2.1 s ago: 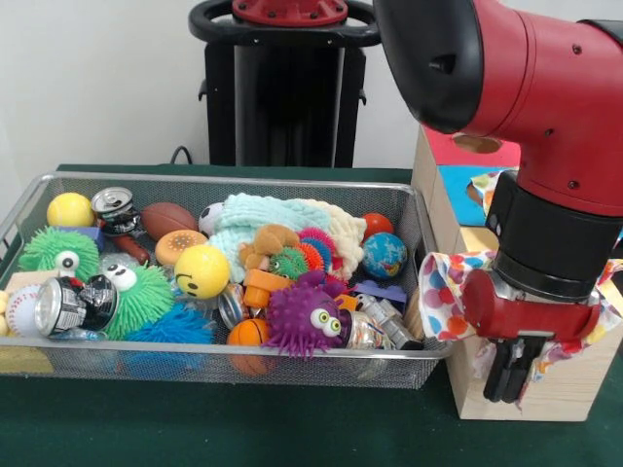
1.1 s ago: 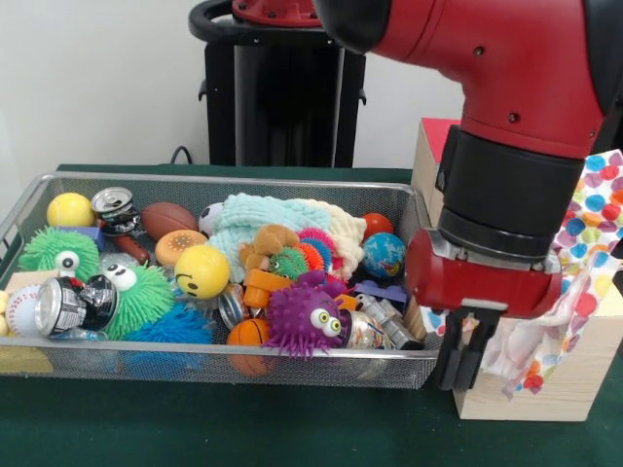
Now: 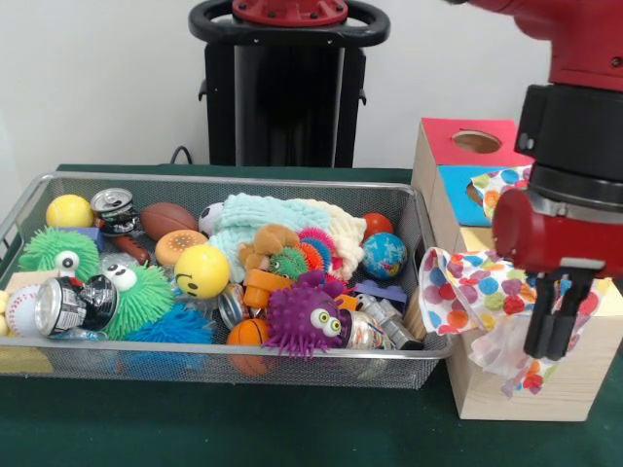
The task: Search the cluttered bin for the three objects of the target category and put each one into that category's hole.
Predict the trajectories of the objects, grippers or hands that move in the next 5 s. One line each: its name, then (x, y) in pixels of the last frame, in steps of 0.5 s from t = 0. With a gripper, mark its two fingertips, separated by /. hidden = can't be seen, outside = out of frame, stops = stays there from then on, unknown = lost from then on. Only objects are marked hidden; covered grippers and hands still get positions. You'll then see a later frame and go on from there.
gripper: (530, 355)/(530, 355) (494, 364)/(494, 364) (512, 370)/(512, 370) (493, 398)/(493, 398) (422, 408)/(422, 408) (411, 379)/(411, 379) (439, 313)/(439, 313) (395, 299)/(395, 299) (353, 294)/(353, 294) (374, 293)/(374, 293) (377, 298)/(377, 298)

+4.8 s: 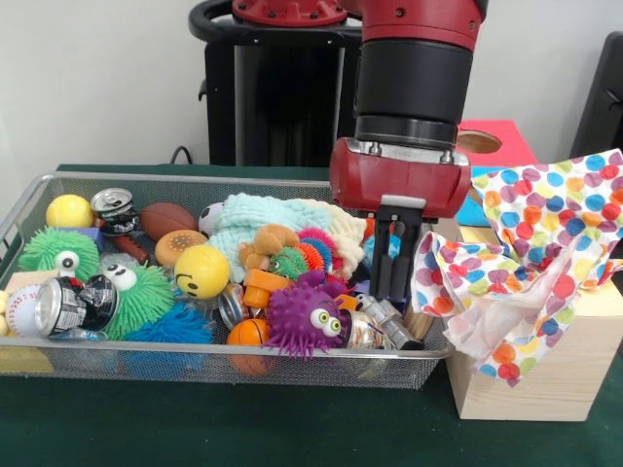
gripper: (379, 295)/(379, 295) (372, 304)/(372, 304) (363, 312)/(363, 312) (374, 294)/(374, 294) (390, 288)/(390, 288) (360, 296)/(360, 296) (353, 297)/(353, 297) (413, 268)/(413, 268) (441, 246)/(441, 246) (447, 245)/(447, 245) (435, 229)/(435, 229)

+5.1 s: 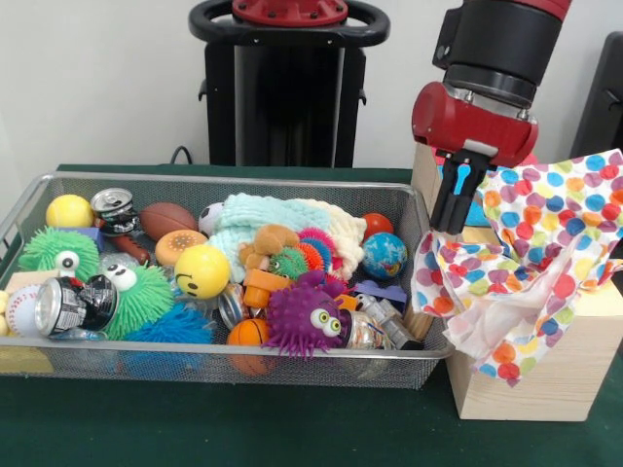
gripper: (437, 227)/(437, 227) (457, 227)/(457, 227) (475, 245)/(475, 245) (484, 261)/(484, 261) (482, 276)/(482, 276) (471, 276)/(471, 276) (498, 270)/(458, 262) (501, 267)/(460, 260) (501, 267)/(461, 260) (498, 281)/(459, 274) (492, 304)/(454, 299)

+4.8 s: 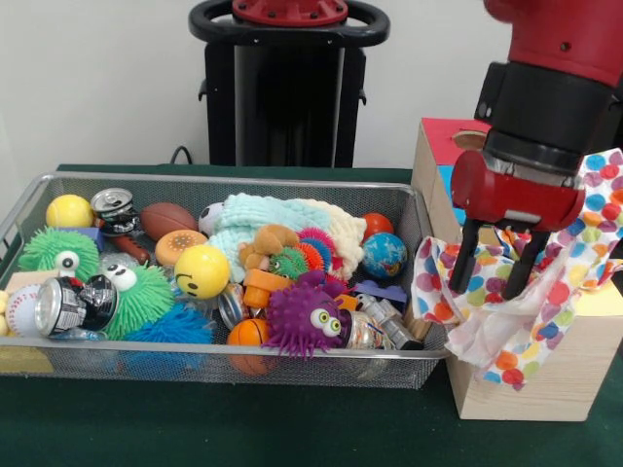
polka-dot paper napkin: (529, 265) (531, 271) (536, 273) (540, 270) (546, 252) (544, 244) (543, 243) (546, 242) stops
gripper: (493, 298)/(456, 294) (501, 311)/(463, 307) (512, 311)/(474, 307) (520, 301)/(483, 297) (519, 282)/(484, 278) (513, 274)/(479, 270) (513, 275)/(479, 271) (516, 277)/(483, 273) (521, 284)/(490, 279) stops

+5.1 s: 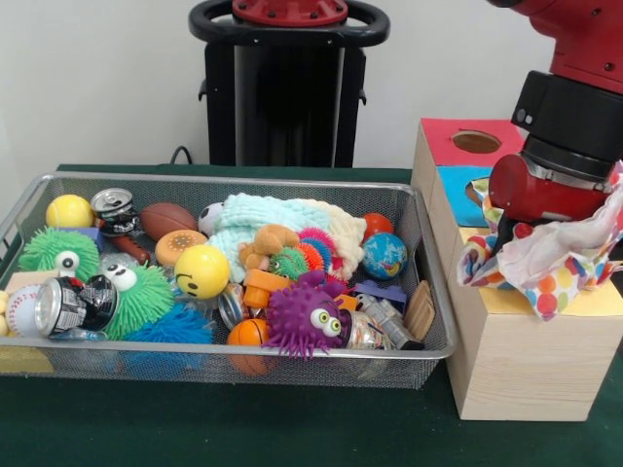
polka-dot paper napkin: (548, 241) (548, 241) (548, 241) (548, 242) (549, 243) (550, 243) (551, 243) (557, 241) stops
gripper: (522, 285)/(490, 281) (524, 285)/(490, 281) (524, 284)/(490, 281) (524, 283)/(489, 280) (527, 294)/(491, 291) (529, 292)/(494, 290) (530, 292)/(495, 289) (529, 284)/(529, 284) (531, 285)/(531, 285) (532, 285)/(532, 285) (548, 286)/(525, 284)

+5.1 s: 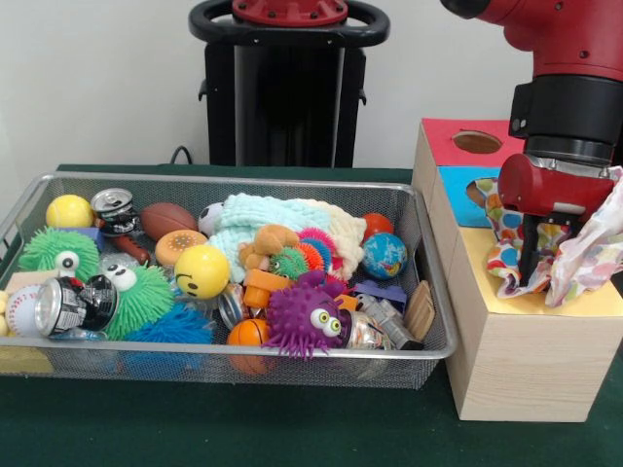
polka-dot paper napkin: (562, 239) (562, 239) (559, 241) (555, 245) (553, 247) (553, 247) (553, 247) (555, 241) (559, 228) stops
gripper: (547, 286)/(524, 284) (547, 286)/(524, 284) (540, 286)/(527, 285) (515, 305)/(515, 305) (516, 306)/(516, 306) (515, 305)/(515, 305) (514, 304)/(514, 304) (517, 291)/(517, 291) (523, 274)/(523, 274) (521, 271)/(521, 271) (519, 269)/(519, 269)

